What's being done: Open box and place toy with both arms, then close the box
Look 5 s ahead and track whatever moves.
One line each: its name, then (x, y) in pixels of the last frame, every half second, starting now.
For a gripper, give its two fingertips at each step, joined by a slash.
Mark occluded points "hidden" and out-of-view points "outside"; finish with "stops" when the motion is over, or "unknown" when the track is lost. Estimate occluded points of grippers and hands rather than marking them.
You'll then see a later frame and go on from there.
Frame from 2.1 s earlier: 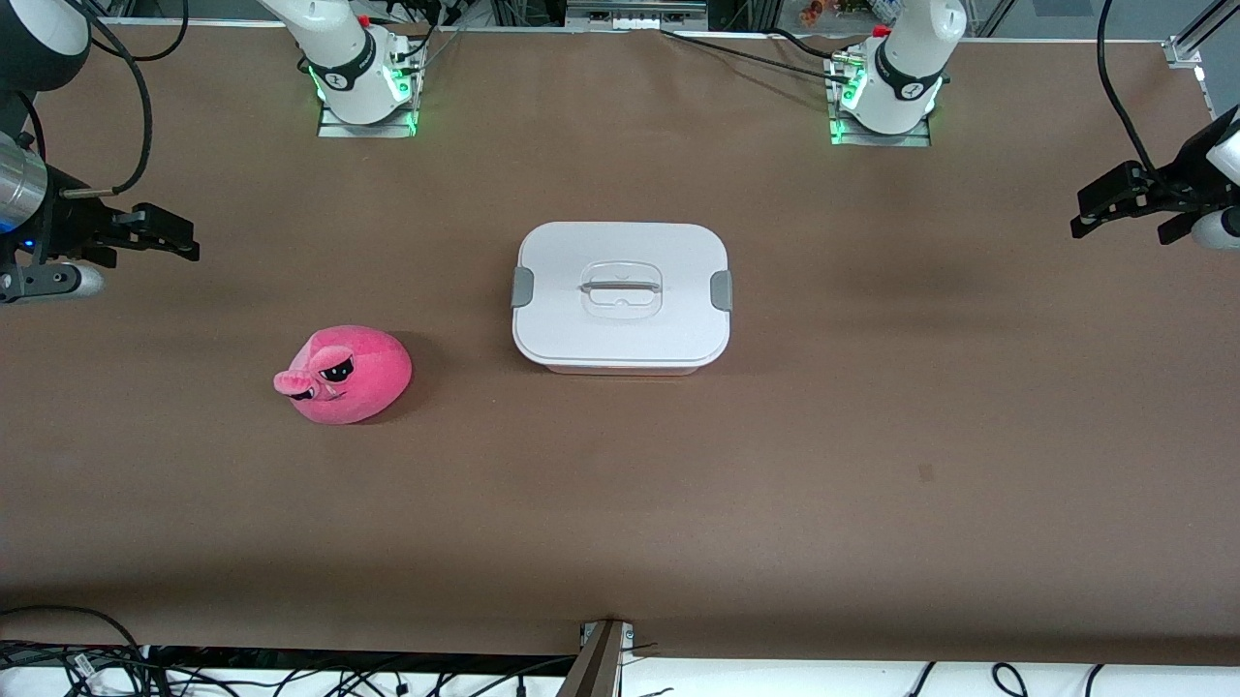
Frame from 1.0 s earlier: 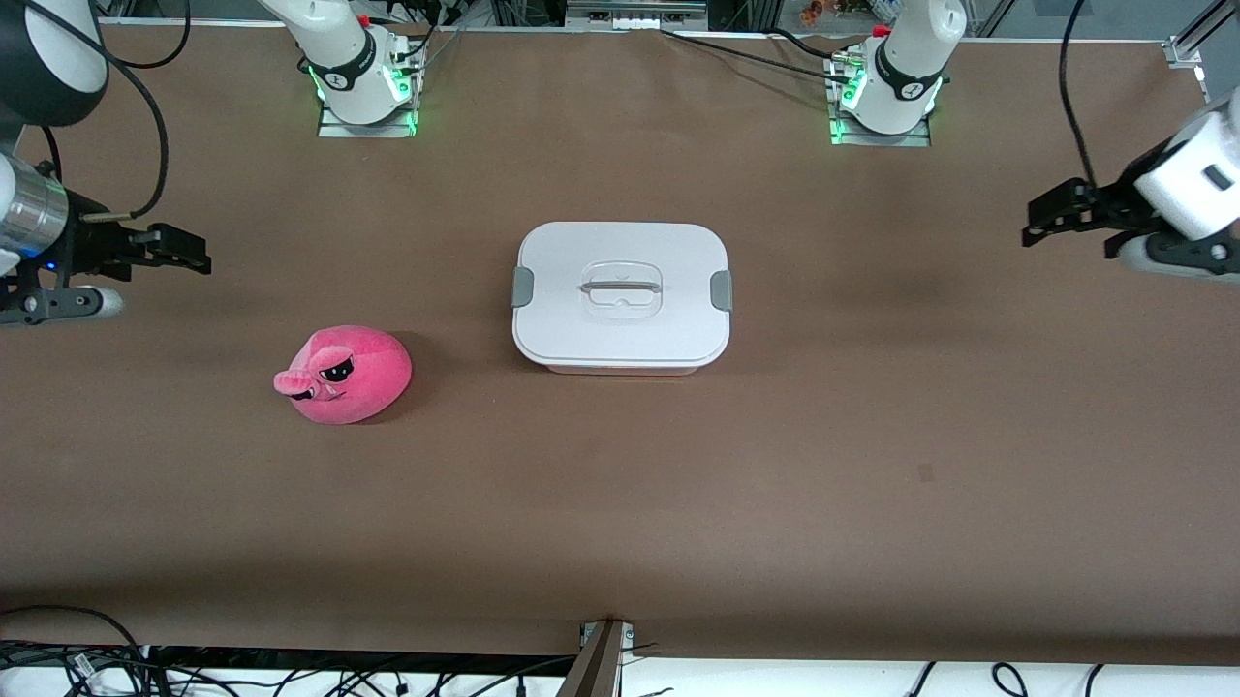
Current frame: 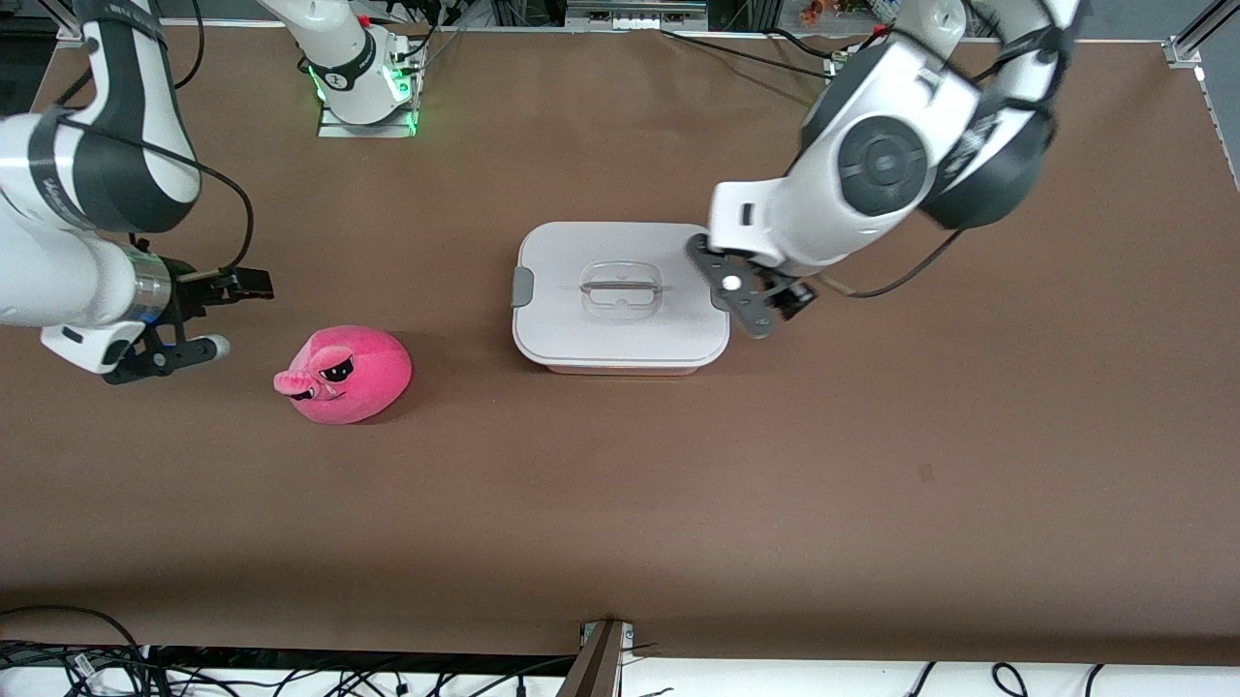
white box lid with handle: (622, 292) (622, 292) (622, 292) (622, 289) (623, 276) (657, 256) (810, 284) (951, 337) (972, 340) (966, 339) (956, 338)
pink plush toy: (347, 374) (347, 374) (347, 374) (352, 380) (352, 388) (353, 385) (387, 325) (484, 277) (509, 273) (548, 286) (588, 301)
robot's left gripper: (722, 249)/(763, 302) (615, 253)/(628, 309) (619, 273)/(621, 319) (622, 287)/(622, 293) (622, 276)/(621, 280) (642, 224)/(642, 229) (833, 288)/(833, 293) (948, 326)/(948, 331) (977, 338)/(978, 343) (969, 337)/(969, 342) (966, 337)/(967, 342)
robot's right gripper: (205, 308)/(267, 292) (242, 328)/(296, 304) (275, 359)/(326, 334) (303, 391)/(347, 369) (327, 392)/(334, 388) (321, 391)/(326, 389) (365, 322)/(370, 318) (477, 267)/(479, 262) (518, 259)/(520, 254) (562, 261)/(564, 256) (586, 283)/(617, 249)

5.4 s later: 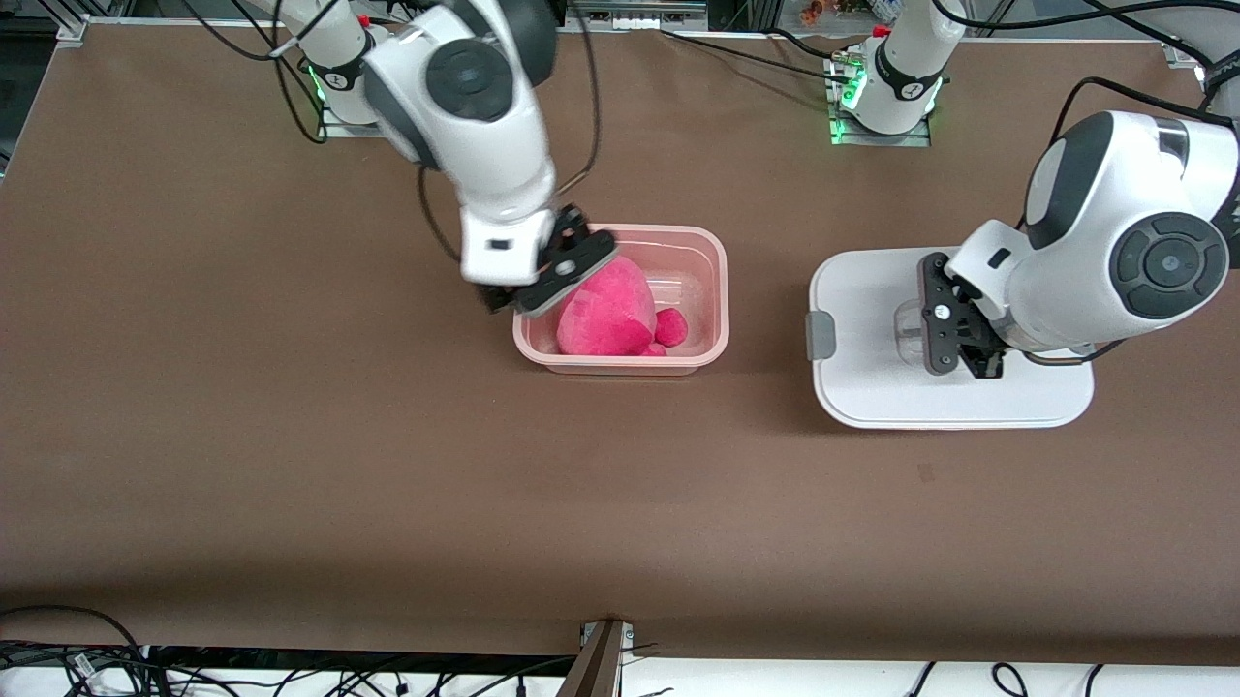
white box lid with handle: (949, 337) (808, 325) (677, 310) (625, 297) stops
robot's left gripper: (951, 334)/(951, 339) (797, 317)/(796, 321) (668, 303)/(668, 308) (629, 282)/(629, 286) (615, 294)/(615, 298) (618, 292)/(618, 296) stops
robot's right gripper: (512, 308)/(566, 269) (338, 363)/(406, 339) (244, 362)/(316, 348) (130, 332)/(205, 331) (104, 302)/(178, 306) (95, 266)/(173, 266) (62, 254)/(140, 253) (74, 257)/(152, 254) (78, 260)/(155, 257) stops

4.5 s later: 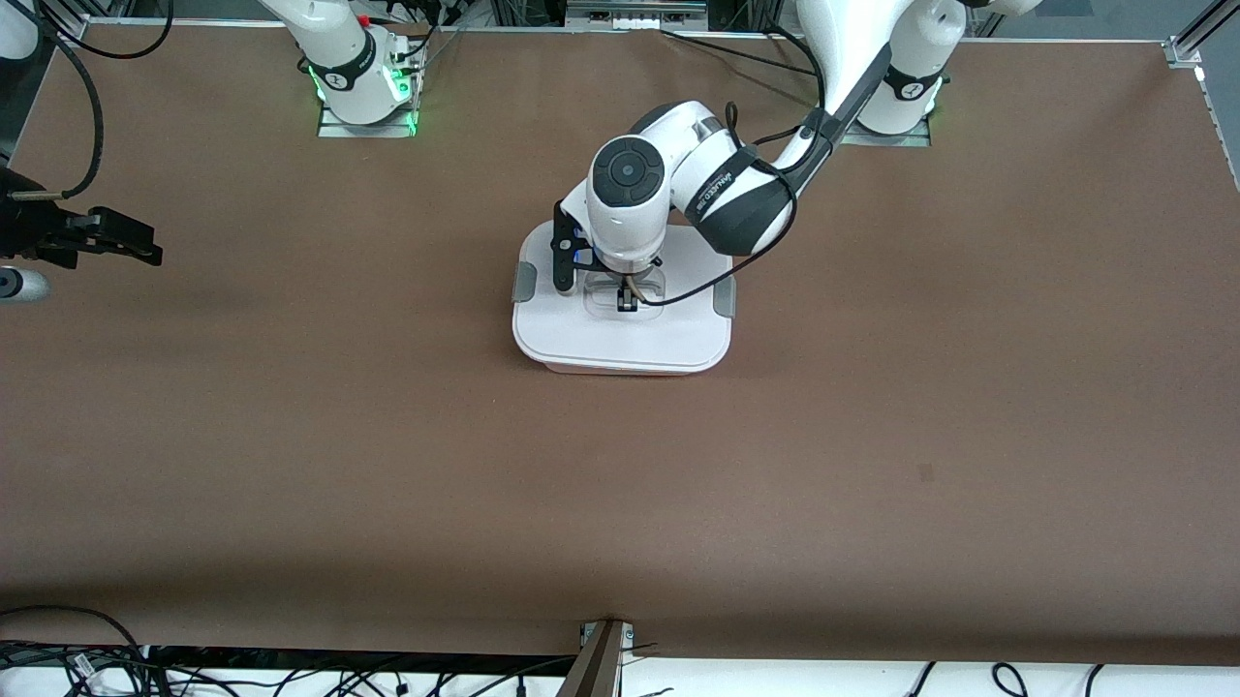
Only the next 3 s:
robot's left gripper: (626, 290)/(626, 294) (624, 287)/(624, 291) (630, 278)/(632, 296) (676, 257)/(692, 314) (789, 279)/(830, 338) (909, 262)/(985, 302) (992, 251)/(1071, 272)

